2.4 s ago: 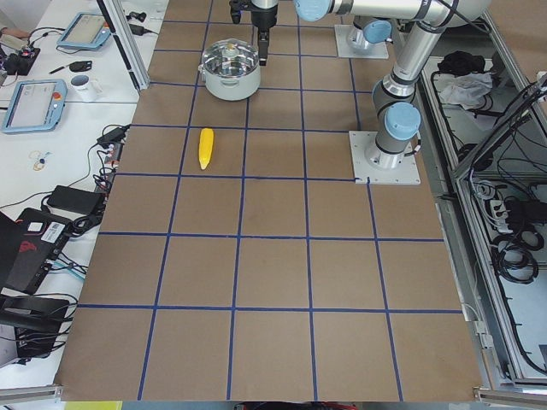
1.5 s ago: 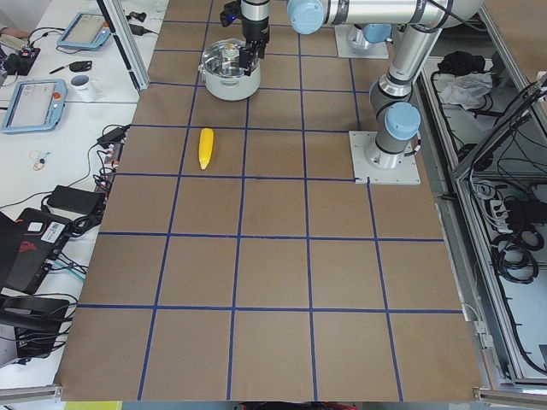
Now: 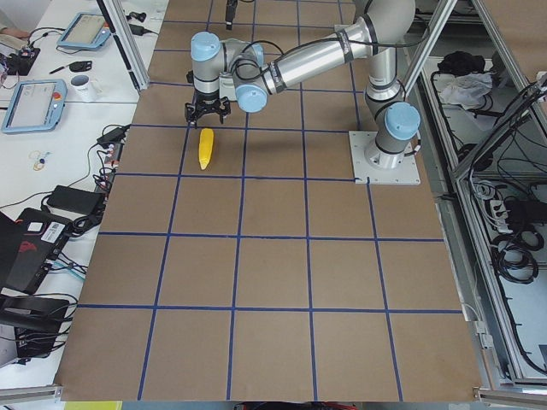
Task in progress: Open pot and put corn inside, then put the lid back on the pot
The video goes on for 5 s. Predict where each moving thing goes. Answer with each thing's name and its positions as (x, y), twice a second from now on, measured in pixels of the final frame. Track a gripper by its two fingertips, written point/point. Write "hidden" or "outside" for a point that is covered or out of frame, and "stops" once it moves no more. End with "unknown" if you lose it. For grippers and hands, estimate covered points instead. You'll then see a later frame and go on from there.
yellow corn cob: (206, 148) (206, 148) (206, 148) (206, 148) (205, 147) (204, 146) (212, 117) (221, 83) (225, 69) (227, 64) (228, 59)
glass pot lid: (230, 56) (230, 56) (230, 56) (230, 56) (235, 38) (244, 8) hidden hidden hidden hidden hidden
robot's left gripper: (197, 127)/(221, 123) (193, 137)/(217, 134) (191, 146)/(214, 144) (194, 153)/(216, 150) (196, 154)/(217, 151) (199, 153)/(210, 152) (207, 123)/(217, 122) (219, 85)/(227, 85) (223, 66)/(231, 66) (223, 58)/(230, 57) (224, 61)/(231, 61)
robot's right gripper: (229, 29)/(232, 18) (228, 52)/(231, 40) (227, 56)/(230, 45) (227, 55)/(229, 49) (225, 43)/(227, 37) (239, 3)/outside outside outside stops

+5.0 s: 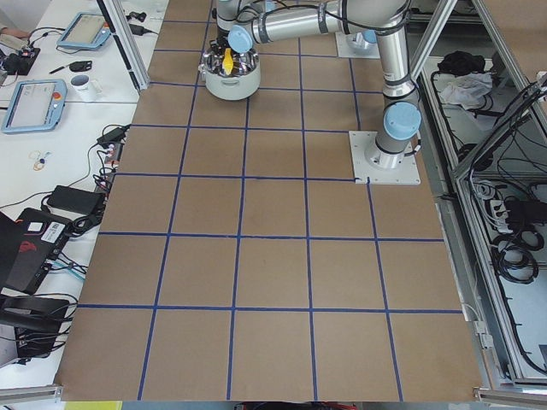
glass pot lid: hidden hidden hidden hidden hidden (231, 28) (230, 44) (230, 52) stops
robot's left gripper: (224, 61)/(231, 61) (223, 66)/(230, 65) (217, 58)/(236, 54) (214, 55)/(231, 45) (215, 75)/(225, 59) (228, 75)/(231, 58) (233, 76)/(235, 58) (236, 77)/(238, 60) (239, 78)/(241, 61) (247, 72)/(249, 55) (250, 74)/(250, 57)
robot's right gripper: outside outside outside outside outside (228, 25)/(228, 19) (227, 42)/(227, 37) (229, 49)/(229, 43) (228, 52)/(227, 46) stops

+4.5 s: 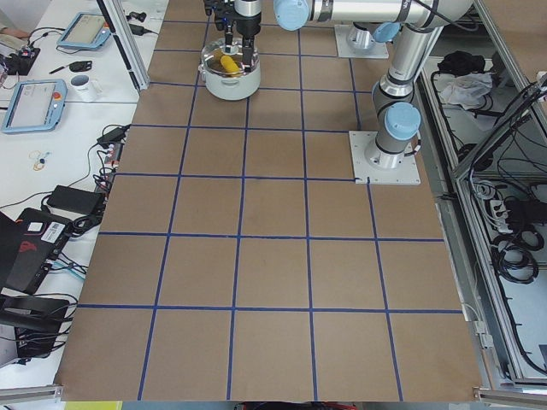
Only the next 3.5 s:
robot's right gripper: (228, 53)/(227, 47) (228, 54)/(228, 48) (229, 55)/(229, 48) (230, 55)/(230, 49) (228, 52)/(228, 42) (233, 24)/(234, 13) outside outside

